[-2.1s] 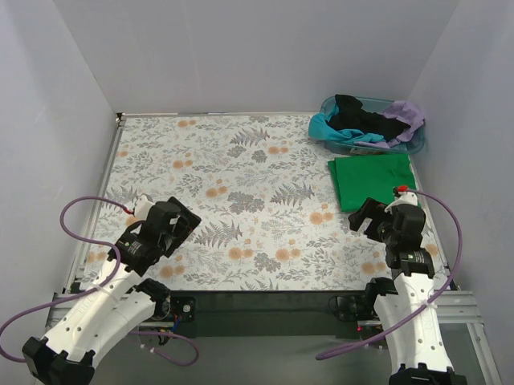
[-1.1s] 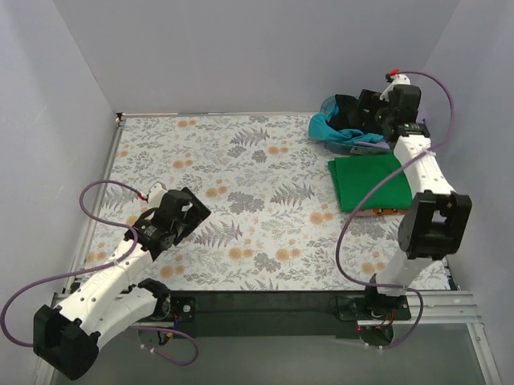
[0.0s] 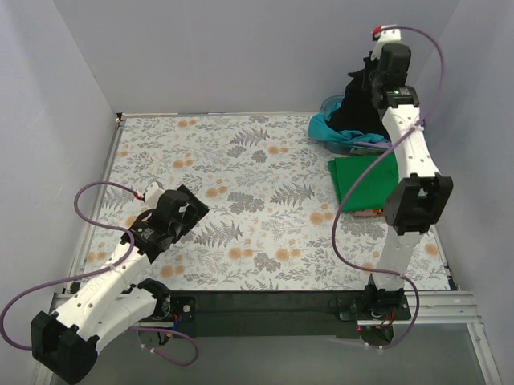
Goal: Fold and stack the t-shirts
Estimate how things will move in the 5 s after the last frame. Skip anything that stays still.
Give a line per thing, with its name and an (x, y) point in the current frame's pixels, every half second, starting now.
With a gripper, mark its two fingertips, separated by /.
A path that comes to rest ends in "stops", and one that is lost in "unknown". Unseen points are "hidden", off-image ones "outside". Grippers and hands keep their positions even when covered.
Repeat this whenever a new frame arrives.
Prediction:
black t-shirt: (361, 108) (310, 103) (234, 161) (246, 196) (260, 205) (259, 204) (256, 200) (252, 212) (252, 218) (251, 206) (251, 204)
robot's left gripper: (185, 226)/(205, 205) (184, 230)/(203, 208) (169, 234)/(183, 210) (185, 238)/(203, 215) (172, 242)/(188, 216) (178, 229)/(185, 215) (172, 199)/(173, 198) (111, 178)/(112, 176) (141, 146)/(142, 144) (138, 160)/(152, 139) (154, 237)/(166, 210)
robot's right gripper: (370, 74)/(370, 74) (276, 43)/(276, 43) (246, 94)/(246, 94) (320, 203)/(343, 203) (316, 197)/(341, 195) (315, 186)/(330, 184) (329, 168)/(329, 168) (379, 156)/(379, 156) (349, 126)/(349, 126) (302, 133)/(327, 127) (319, 203)/(344, 203)

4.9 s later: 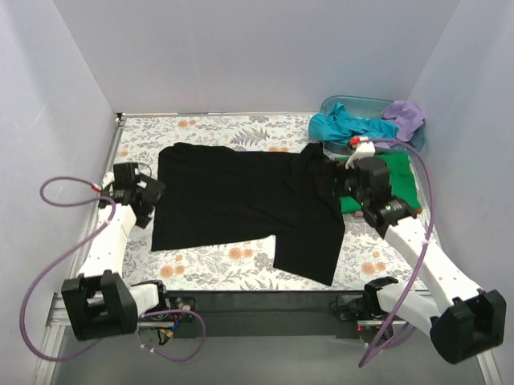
black t-shirt: (251, 204) (251, 204) (251, 204) (251, 204) (251, 204) (251, 202) (251, 194) (243, 191) (239, 203) (239, 194) (239, 185)
robot's left gripper: (150, 218)/(163, 192) (160, 255)/(168, 228) (162, 245)/(164, 237) (164, 232)/(164, 231) (162, 235)/(162, 234) (164, 236)/(165, 235) (164, 236)/(164, 234) (141, 174)/(141, 172) (87, 124)/(87, 122) (34, 152)/(34, 151) (112, 114)/(112, 112)
robot's right gripper: (317, 178)/(343, 177) (321, 214)/(345, 216) (320, 222)/(343, 224) (319, 234)/(342, 234) (302, 277)/(327, 271) (309, 275)/(326, 273) (318, 269)/(318, 269) (332, 197)/(332, 197) (407, 137)/(407, 137) (451, 126)/(451, 126) (341, 68)/(341, 68)

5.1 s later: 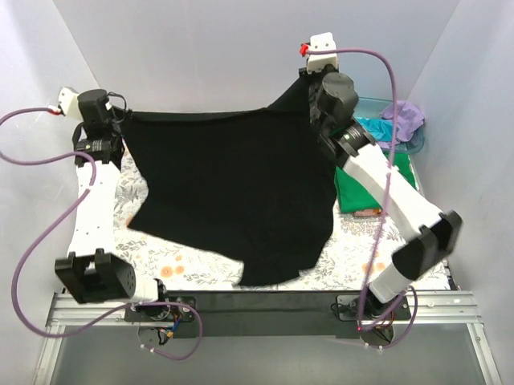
black t-shirt: (239, 183) (231, 157) (228, 146) (233, 165) (225, 160) (233, 110) (230, 138) (233, 182) (233, 186) (234, 186) (234, 181)
robot's left gripper: (123, 112)/(123, 110) (135, 109)/(136, 107) (69, 86)/(70, 84) (16, 94)/(17, 92) (93, 43)/(94, 41) (83, 43)/(84, 42) (141, 191)/(142, 190) (150, 238)/(150, 237) (143, 246)/(143, 245) (144, 251)/(145, 250) (145, 241)/(145, 239)
robot's right gripper: (322, 62)/(322, 62) (315, 65)/(315, 65) (380, 54)/(380, 54) (442, 56)/(442, 56) (333, 4)/(333, 4) (358, 12)/(358, 12) (319, 178)/(319, 178) (316, 224)/(316, 224) (330, 236)/(330, 236) (331, 243)/(331, 243) (325, 207)/(325, 207)

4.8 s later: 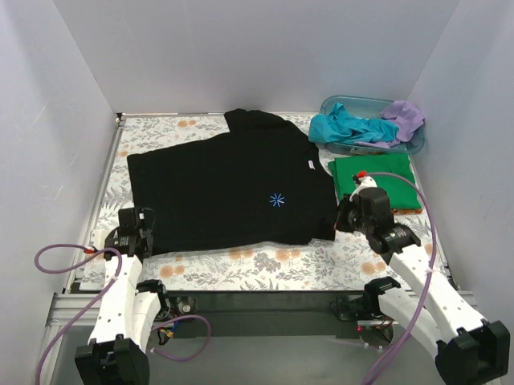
black t-shirt: (234, 185) (233, 177) (231, 174) (231, 174) (231, 174) (231, 174) (231, 174) (231, 174) (232, 174) (232, 174) (236, 186)
robot's left gripper: (145, 245)/(145, 243) (144, 225)/(144, 223) (145, 220)/(145, 218) (143, 215)/(143, 192) (133, 198)/(137, 169) (155, 234)/(163, 206) (155, 233)/(164, 206) (155, 233)/(164, 206) (159, 230)/(168, 204) (172, 217)/(182, 192) (162, 233)/(171, 207)
robot's right gripper: (327, 217)/(327, 217) (316, 171)/(316, 171) (305, 152)/(305, 152) (294, 145)/(302, 145) (283, 162)/(300, 160) (276, 180)/(289, 181) (279, 175)/(279, 175) (264, 153)/(265, 153) (268, 163)/(286, 163) (291, 185)/(312, 186) (298, 222)/(319, 223)

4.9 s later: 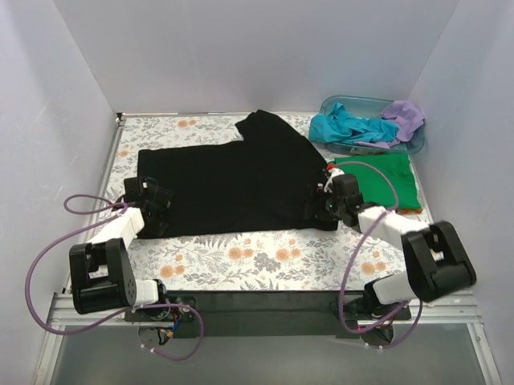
black t-shirt: (236, 184) (235, 201) (235, 206) (235, 206) (235, 206) (235, 206) (235, 205) (236, 205) (236, 209) (232, 211) (229, 212)
robot's left gripper: (166, 226)/(175, 200) (157, 248)/(164, 220) (144, 217)/(154, 189) (136, 181)/(147, 159) (136, 187)/(145, 172) (137, 188)/(144, 175) (139, 184)/(140, 183) (144, 182)/(144, 180) (152, 194)/(153, 193) (145, 193)/(146, 191) (131, 163)/(131, 162)
robot's right gripper: (298, 213)/(320, 214) (303, 241)/(324, 242) (296, 198)/(319, 196) (267, 126)/(289, 121) (264, 132)/(284, 126) (264, 135)/(279, 132) (273, 136)/(273, 136) (273, 138)/(273, 138) (284, 152)/(284, 152) (299, 170)/(299, 170) (306, 170)/(306, 170)

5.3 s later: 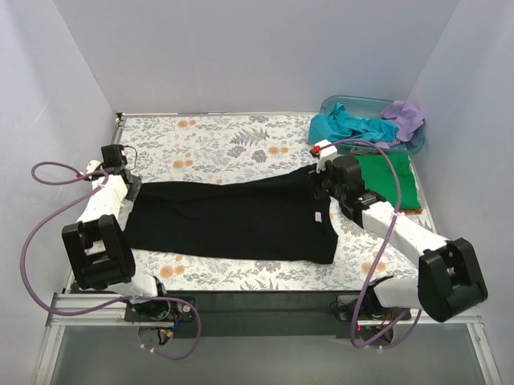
black t-shirt: (233, 217) (233, 222) (233, 225) (234, 226) (234, 226) (226, 211) (229, 203) (236, 206) (241, 215) stops
robot's left gripper: (136, 193)/(137, 191) (133, 209)/(133, 207) (133, 221)/(134, 218) (120, 228)/(124, 199) (152, 213)/(162, 186) (158, 230)/(168, 204) (196, 246)/(207, 222) (229, 268)/(245, 248) (256, 271)/(283, 259) (201, 262)/(229, 250) (197, 261)/(225, 248)
robot's right gripper: (309, 181)/(309, 181) (311, 202)/(311, 202) (309, 232)/(309, 232) (300, 242)/(319, 233) (292, 236)/(312, 232) (277, 198)/(298, 197) (257, 148)/(274, 144) (245, 143)/(259, 141) (247, 146)/(261, 142) (247, 191)/(266, 182) (247, 194)/(268, 190)

